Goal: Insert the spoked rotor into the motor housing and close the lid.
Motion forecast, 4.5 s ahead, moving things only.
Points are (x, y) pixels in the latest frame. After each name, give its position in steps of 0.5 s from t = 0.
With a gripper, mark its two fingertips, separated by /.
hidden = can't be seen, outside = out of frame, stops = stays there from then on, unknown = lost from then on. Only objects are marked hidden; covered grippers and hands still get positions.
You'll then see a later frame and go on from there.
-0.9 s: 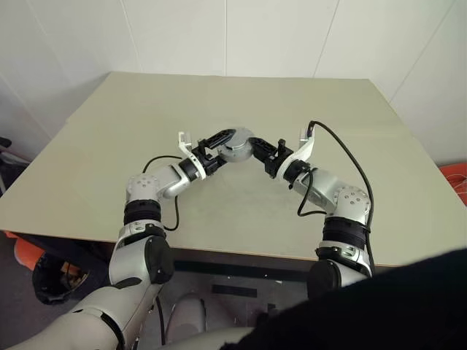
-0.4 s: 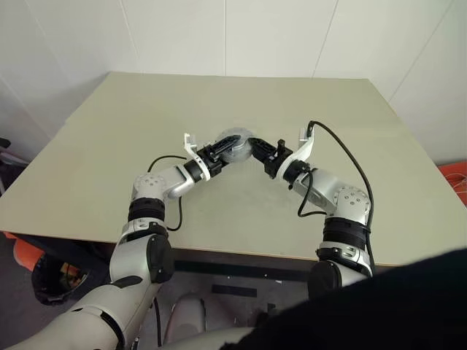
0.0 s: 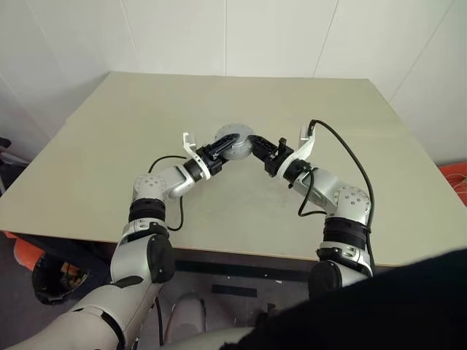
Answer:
round grey motor housing: (235, 141) (235, 144) (231, 144) (207, 146) (185, 153) (181, 155) (183, 158) stops
left gripper: (239, 135)/(235, 147) (240, 137)/(235, 148) (236, 138)/(231, 149) (211, 139)/(207, 150) (189, 146)/(187, 156) (186, 141)/(183, 157) (206, 162)/(196, 176) (220, 176)/(204, 174) (228, 183)/(210, 173) (230, 182)/(213, 170)
right gripper: (248, 136)/(248, 147) (247, 136)/(252, 152) (260, 131)/(265, 147) (262, 130)/(267, 146) (262, 130)/(266, 147) (262, 131)/(266, 147) (263, 137)/(268, 152) (284, 167)/(297, 170) (280, 181)/(294, 176) (273, 184)/(287, 176)

